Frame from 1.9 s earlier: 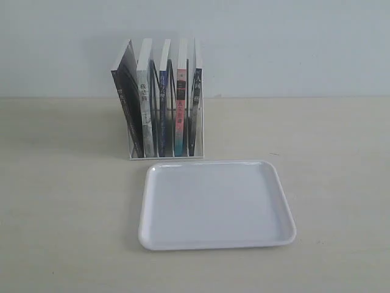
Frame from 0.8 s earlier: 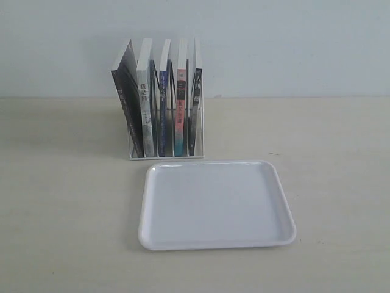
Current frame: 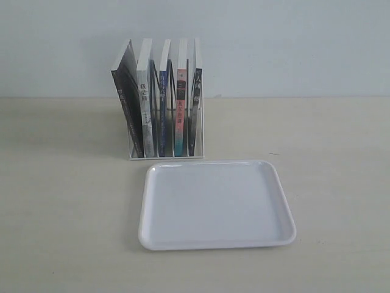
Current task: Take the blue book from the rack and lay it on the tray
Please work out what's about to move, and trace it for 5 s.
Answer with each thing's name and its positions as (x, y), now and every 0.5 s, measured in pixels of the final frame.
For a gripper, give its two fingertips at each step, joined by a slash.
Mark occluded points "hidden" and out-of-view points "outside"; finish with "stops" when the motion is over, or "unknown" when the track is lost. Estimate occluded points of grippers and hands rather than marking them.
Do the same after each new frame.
white book: (146, 98) (146, 98) (146, 98) (146, 98) (146, 98) (146, 98) (146, 98) (146, 98) (147, 99) (150, 97) (149, 78)
robot's right gripper: outside outside outside outside (162, 92)/(163, 92) (102, 71)/(103, 71) (106, 54)/(140, 49) (114, 59)/(144, 58) (121, 79)/(150, 79) (137, 75)/(149, 75) (131, 28)/(144, 28)

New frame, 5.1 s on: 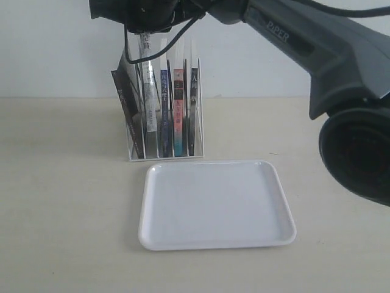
white book: (149, 73) (149, 73) (149, 85) (146, 95) (141, 100) (139, 102) stops
black book with white title: (194, 98) (194, 98) (194, 98) (192, 98) (189, 98) (190, 98) (191, 98) (191, 98) (191, 98) (191, 98) (191, 80)
robot's right gripper: (132, 28)/(145, 28) (133, 28)/(145, 28) (133, 34)/(146, 34) (130, 57)/(142, 56) (123, 74)/(138, 72) (113, 77)/(145, 73) (156, 44)/(184, 36) (189, 20)/(189, 19) (217, 54)/(217, 54) (179, 51)/(201, 50) (175, 65)/(200, 64)

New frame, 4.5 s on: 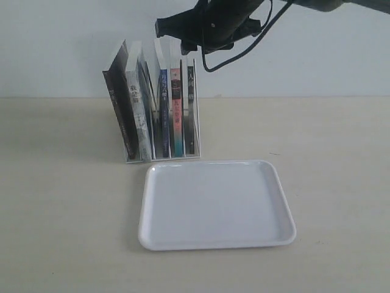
blue book: (162, 100) (162, 100) (162, 100) (162, 100) (162, 100) (162, 100) (162, 100) (161, 100) (157, 100) (153, 100) (153, 100)
black book with white title: (191, 98) (191, 80) (191, 62) (192, 52) (195, 55) (195, 60) (192, 71) (189, 82) (189, 91) (189, 100) (189, 100)
robot's right gripper: (179, 51)/(201, 50) (175, 65)/(200, 64) (187, 74)/(192, 74) (190, 15)/(197, 15) (194, 18)/(201, 18) (193, 18)/(199, 18) (184, 22)/(191, 21) (174, 55)/(180, 53) (168, 68)/(184, 65) (171, 30)/(203, 26) (149, 32)/(149, 32)

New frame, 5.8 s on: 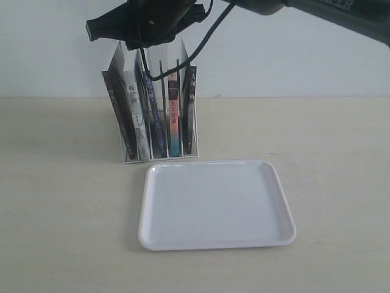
blue book: (153, 100) (153, 100) (152, 100) (152, 100) (155, 100) (156, 65) (154, 58) (170, 68) (214, 89) (257, 111) (267, 136)
robot's right gripper: (124, 45)/(142, 42) (128, 66)/(151, 62) (132, 79)/(154, 74) (131, 79)/(152, 75) (140, 77)/(147, 76) (142, 30)/(150, 29) outside (136, 6)/(145, 4) (124, 34)/(134, 30) (205, 60)/(215, 55) (221, 109)/(227, 101)

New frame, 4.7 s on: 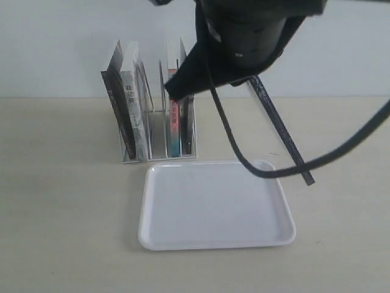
blue book: (274, 119) (254, 143) (223, 160) (192, 177) (208, 192) (213, 195) stops
robot's right gripper: (230, 70)/(239, 63) (211, 133)/(215, 125) (197, 159)/(200, 152) (146, 162)/(149, 154) (175, 178)/(178, 170) (178, 186)/(186, 166) (130, 156)/(133, 142) (186, 80)/(187, 80) outside outside outside

